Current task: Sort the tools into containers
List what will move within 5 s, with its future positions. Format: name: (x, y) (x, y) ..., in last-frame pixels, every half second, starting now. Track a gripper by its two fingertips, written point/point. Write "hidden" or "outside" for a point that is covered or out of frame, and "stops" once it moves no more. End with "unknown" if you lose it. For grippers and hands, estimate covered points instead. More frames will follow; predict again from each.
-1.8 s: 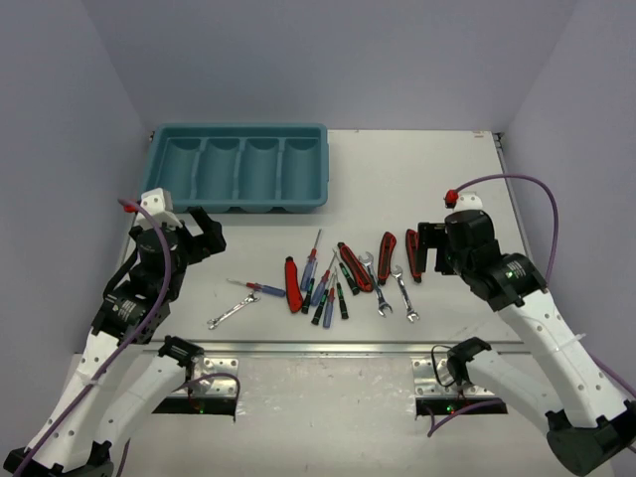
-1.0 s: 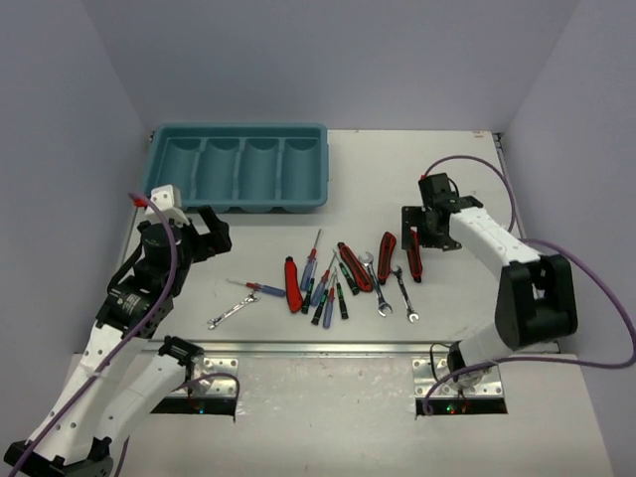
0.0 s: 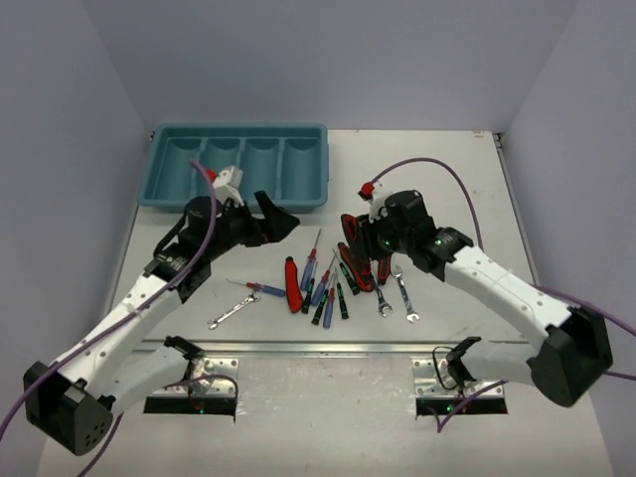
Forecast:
red and black utility knife: (356, 243) (342, 251) (300, 192) hidden (182, 172) stops
red and black utility knife: (386, 257) (386, 257) (386, 257) (386, 257) (386, 257) (386, 257) (386, 257) (386, 257) (369, 249) (356, 253) (347, 238)
robot's left gripper: (270, 223)/(297, 222) (337, 220)/(350, 220) (332, 198)/(335, 197) (176, 101)/(180, 100) (168, 144)/(175, 144) (142, 119)/(175, 106) (179, 187)/(213, 171) (188, 231)/(224, 222) (220, 226)/(251, 220) (323, 233)/(342, 231) (356, 228)/(359, 228)
robot's right gripper: (353, 248)/(360, 245) (335, 255)/(341, 250) (331, 250)/(358, 235) (374, 255)/(407, 245) (371, 273)/(401, 260) (369, 274)/(401, 265) (383, 247)/(403, 248) (380, 253)/(393, 255) (376, 249)/(385, 249) (347, 249)/(354, 244) (346, 253)/(357, 244)

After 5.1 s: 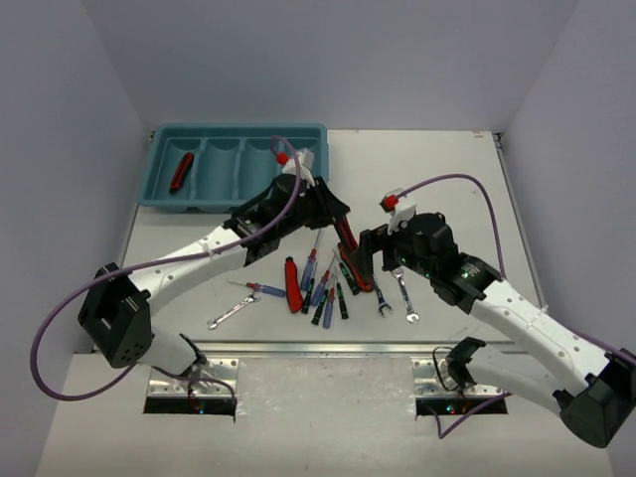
red and black utility knife: (345, 232) hidden hidden hidden (185, 175) (185, 175) (185, 175) (185, 175) (185, 175) hidden hidden
red and black utility knife: (355, 267) (355, 267) (355, 267) (355, 267) (355, 267) (357, 266) (355, 260) (352, 246) (352, 244) (289, 178) hidden
robot's left gripper: (338, 205)/(342, 204) (153, 114)/(157, 112) (155, 156)/(161, 155) (138, 125)/(173, 114) (164, 217)/(202, 203) (172, 234)/(210, 224) (184, 232)/(221, 223) (302, 237)/(326, 232) (343, 223)/(354, 221) (328, 177)/(331, 177) (188, 106)/(192, 106)
robot's right gripper: (352, 254)/(381, 240) (382, 262)/(417, 252) (378, 267)/(411, 257) (367, 270)/(398, 260) (356, 271)/(371, 265) (352, 269)/(361, 264) (360, 264)/(368, 261) (348, 247)/(356, 244) (344, 248)/(351, 244) (356, 248)/(388, 238) (375, 259)/(409, 249)

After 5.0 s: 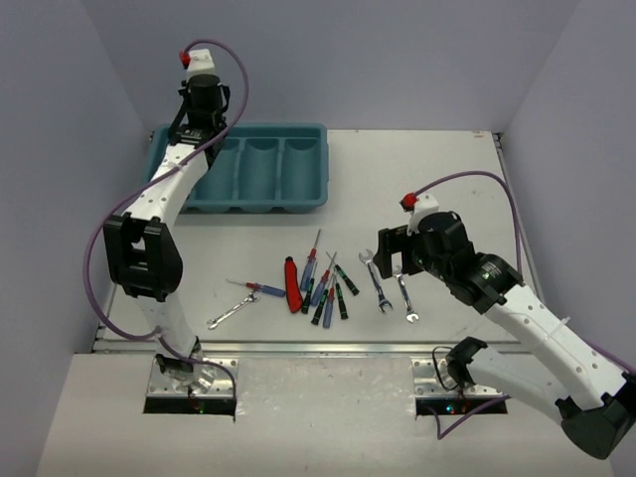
red utility knife: (292, 285) (292, 285) (292, 285) (292, 285) (292, 285) (292, 285) (292, 285) (293, 285) (304, 248) (308, 260) (311, 257)
robot's left gripper: (193, 105)/(197, 105) (152, 143)/(155, 143) (146, 148)/(179, 144) (182, 184)/(217, 168) (194, 233)/(229, 227) (192, 232)/(227, 228) (189, 232)/(224, 229) (184, 233)/(219, 228) (219, 228)/(245, 225) (261, 222)/(275, 219) (303, 240)/(309, 239)
robot's right gripper: (375, 258)/(409, 247) (368, 266)/(399, 253) (364, 268)/(394, 254) (333, 278)/(361, 271) (285, 281)/(298, 277) (281, 279)/(294, 275) (286, 280)/(299, 275) (288, 279)/(296, 276) (291, 242)/(300, 238) (300, 257)/(307, 250) (297, 259)/(304, 252)

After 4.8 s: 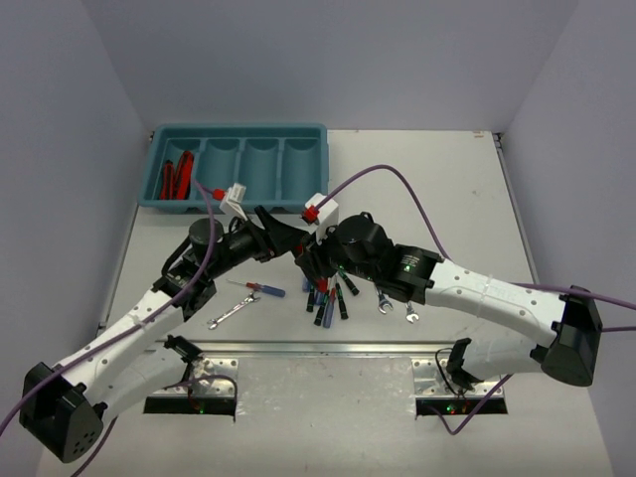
red utility knife: (309, 262) (313, 246) (215, 165) (175, 152) (173, 177) stops
robot's left gripper: (294, 237)/(307, 235) (308, 230)/(310, 230) (229, 144)/(233, 143) (148, 139)/(151, 138) (140, 151)/(172, 143) (134, 181)/(171, 161) (173, 236)/(208, 224) (181, 232)/(216, 224) stops
robot's right gripper: (297, 259)/(304, 252) (295, 263)/(321, 240) (364, 256)/(399, 242) (364, 275)/(397, 260) (362, 277)/(394, 260) (354, 278)/(387, 266) (337, 286)/(349, 284) (329, 298)/(339, 297) (328, 306)/(337, 306) (331, 310)/(337, 310) (334, 308)/(338, 308)

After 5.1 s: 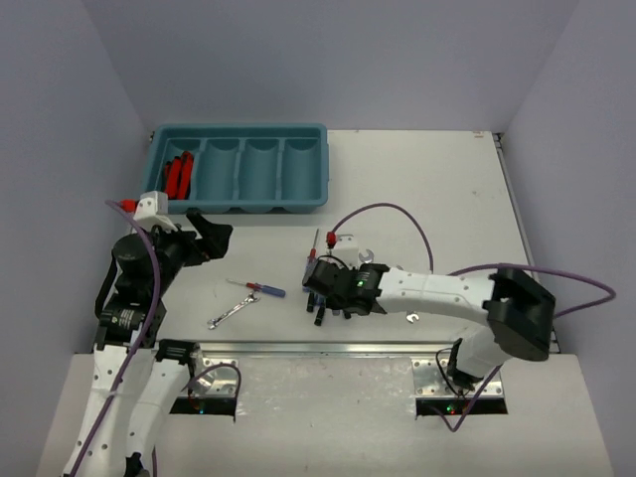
blue and red screwdriver: (334, 287) (301, 252) (294, 208) (252, 151) (234, 168) (220, 182) stops
robot's left gripper: (197, 231)/(230, 227) (273, 235)/(284, 240) (304, 232)/(304, 232) (222, 126)/(224, 126) (191, 147)/(213, 143) (206, 215)/(235, 192) (256, 278)/(277, 256) (270, 285)/(279, 275) (268, 288)/(274, 282) (281, 285)/(284, 281) (267, 271)/(275, 264)
robot's right gripper: (332, 296)/(336, 296) (304, 262)/(307, 260) (292, 268)/(309, 253) (355, 258)/(390, 249) (357, 285)/(389, 274) (355, 284)/(387, 272) (358, 289)/(389, 277) stops

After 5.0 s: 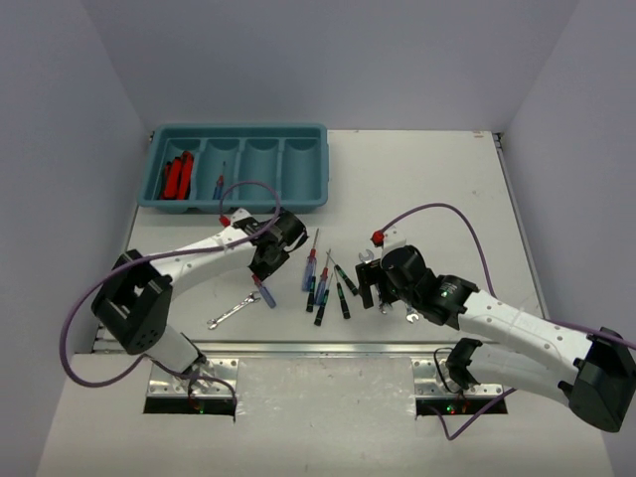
blue and red screwdriver: (259, 284) (261, 283) (261, 284) (261, 284) (270, 277) hidden hidden hidden (227, 172) stops
robot's left gripper: (265, 270)/(273, 264) (250, 298)/(259, 293) (255, 296)/(264, 291) (260, 290)/(271, 284) (273, 284)/(276, 282) (247, 193)/(251, 192) (208, 141)/(212, 141) (211, 147)/(214, 147) (196, 154)/(228, 157) (205, 186)/(236, 182) (200, 229)/(232, 230)
robot's right gripper: (360, 290)/(391, 277) (360, 290)/(391, 277) (360, 290)/(391, 277) (360, 290)/(391, 277) (360, 290)/(391, 277) (360, 289)/(391, 276) (361, 288)/(393, 276) (361, 289)/(392, 277) (359, 294)/(390, 282) (333, 276)/(361, 276) (301, 260)/(318, 260)

